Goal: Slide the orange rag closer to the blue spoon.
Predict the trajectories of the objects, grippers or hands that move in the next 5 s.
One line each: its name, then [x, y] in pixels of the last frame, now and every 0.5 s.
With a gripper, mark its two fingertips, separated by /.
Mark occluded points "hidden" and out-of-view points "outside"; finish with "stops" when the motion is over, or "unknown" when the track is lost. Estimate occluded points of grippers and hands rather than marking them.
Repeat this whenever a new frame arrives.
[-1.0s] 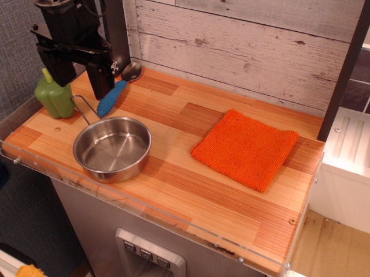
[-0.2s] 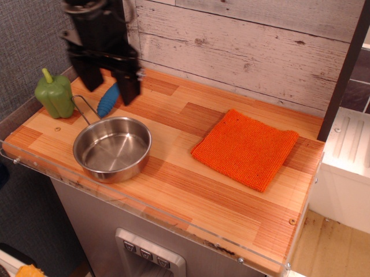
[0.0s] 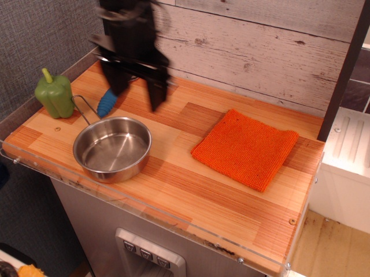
orange rag: [246, 149] [246, 149] [246, 149] [248, 147] [253, 144] [219, 119] [184, 102] [168, 101] [174, 100] stops
black robot gripper: [119, 95]/[155, 110] [182, 118]/[221, 134] [212, 145]/[250, 163] [223, 148]/[259, 167] [228, 146]/[263, 164] [197, 124]/[231, 137] [164, 108]/[195, 119] [148, 105]/[177, 117] [156, 85]/[186, 95] [144, 70]/[175, 84] [136, 70]/[167, 84]

